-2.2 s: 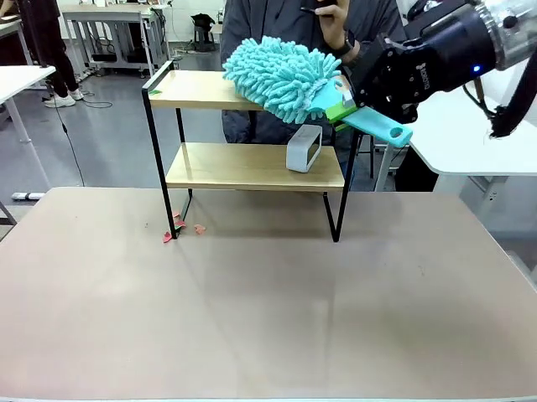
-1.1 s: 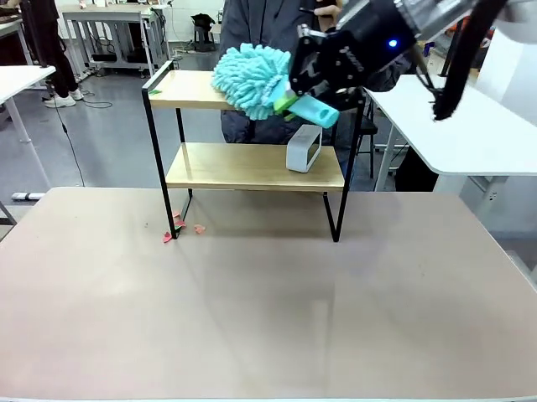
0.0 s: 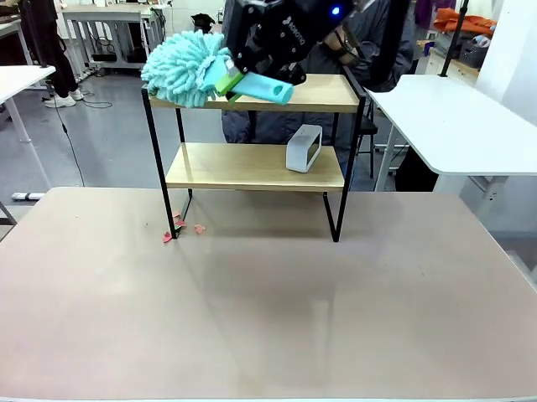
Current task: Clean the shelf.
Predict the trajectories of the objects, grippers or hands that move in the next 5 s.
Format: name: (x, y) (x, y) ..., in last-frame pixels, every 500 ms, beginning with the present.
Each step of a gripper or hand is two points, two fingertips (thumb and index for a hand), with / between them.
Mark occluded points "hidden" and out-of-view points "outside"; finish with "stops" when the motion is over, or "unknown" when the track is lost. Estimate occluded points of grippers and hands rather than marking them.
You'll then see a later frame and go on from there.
turquoise microfiber duster: (205, 74) (214, 46) (248, 61) (351, 79) (454, 97) (496, 117) (496, 138) (497, 159) (506, 123) (520, 49) (473, 130)
hand on the right: outside outside (313, 13)/(315, 2) (311, 14)/(313, 2) (309, 15)/(311, 2) (302, 23)/(313, 11) (292, 36)/(318, 24) (283, 49)/(322, 37) (284, 44)/(322, 37) (292, 27)/(319, 28) (314, 91)/(332, 97)
robot's left gripper: outside outside outside outside outside outside outside outside outside outside/(13, 164) (30, 163)/(66, 196)
robot's right gripper: (225, 99)/(219, 93) (280, 82)/(277, 74) (313, 102)/(311, 94) (367, 110)/(368, 102) (518, 140)/(524, 133) (526, 214)/(530, 208) (528, 212)/(532, 206) (529, 212)/(532, 206) (535, 203)/outside outside outside

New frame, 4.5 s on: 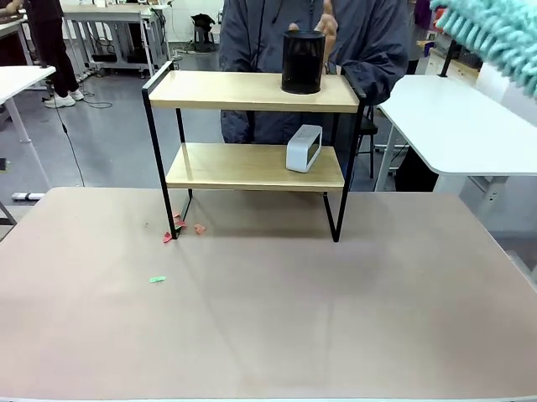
turquoise microfiber duster: (520, 49) (473, 130) (427, 211) (377, 267) (323, 285) (310, 281) (301, 278) (300, 276) (299, 276) (299, 276) (221, 209)
hand on the right: (292, 27)/(319, 28) (314, 91)/(332, 97) (336, 156)/(345, 166) (349, 194)/(353, 208) stops
robot's left gripper: outside/(13, 164) (30, 163)/(66, 196) (46, 177)/(80, 207) (137, 213)/(153, 234) (196, 246)/(201, 260) (214, 289)/(223, 300) (193, 297)/(215, 313) (213, 316)/(216, 318) stops
robot's right gripper: outside outside outside (509, 273)/(517, 272) (466, 271)/(473, 269) (441, 268)/(447, 266) (436, 266)/(442, 264) (436, 264)/(442, 262) (436, 264)/(442, 262) (431, 263)/(448, 258) (429, 254)/(467, 241)

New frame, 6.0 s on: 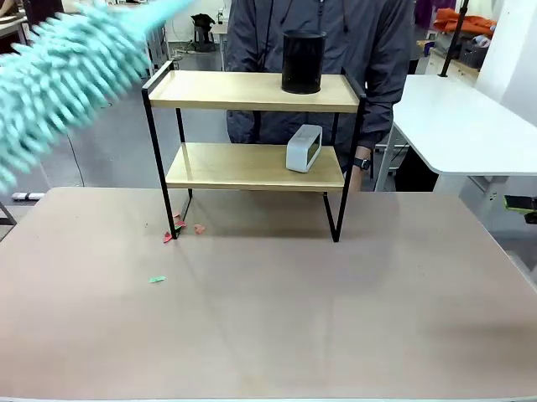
turquoise microfiber duster: (65, 77) (23, 79) (62, 143) (69, 147) (71, 147) (73, 146) (108, 120) (165, 78) (222, 36) (223, 38) (227, 36)
hand on the left: outside outside outside (120, 88)/(124, 102) (110, 96)/(115, 109) (100, 104)/(106, 117) (125, 100)/(132, 112) (175, 89)/(182, 98) (225, 77)/(232, 85) (228, 79)/(236, 87) (232, 78)/(239, 86)
hand on the right: (346, 194)/(350, 208) (344, 194)/(349, 208) (341, 194)/(346, 207) (337, 192)/(341, 206) (335, 190)/(340, 203) (334, 187)/(338, 201) (331, 182)/(335, 196) (327, 176)/(331, 190) (323, 169)/(327, 183) (320, 166)/(324, 181) (324, 168)/(328, 183)
robot's left gripper: outside/(3, 157) outside (70, 147)/(73, 155) (74, 150)/(77, 158) (74, 151)/(77, 158) (63, 137)/(76, 177) (66, 142)/(78, 179) (66, 137)/(83, 182) (111, 154)/(120, 198) (119, 162)/(126, 205) (118, 160)/(125, 203)
robot's right gripper: (507, 200)/outside (506, 197)/outside (506, 198)/outside (506, 199)/outside (505, 199)/outside (505, 199)/outside (505, 199)/outside (500, 200)/outside (398, 213)/(405, 168) (385, 215)/(389, 170) (388, 213)/(392, 169)

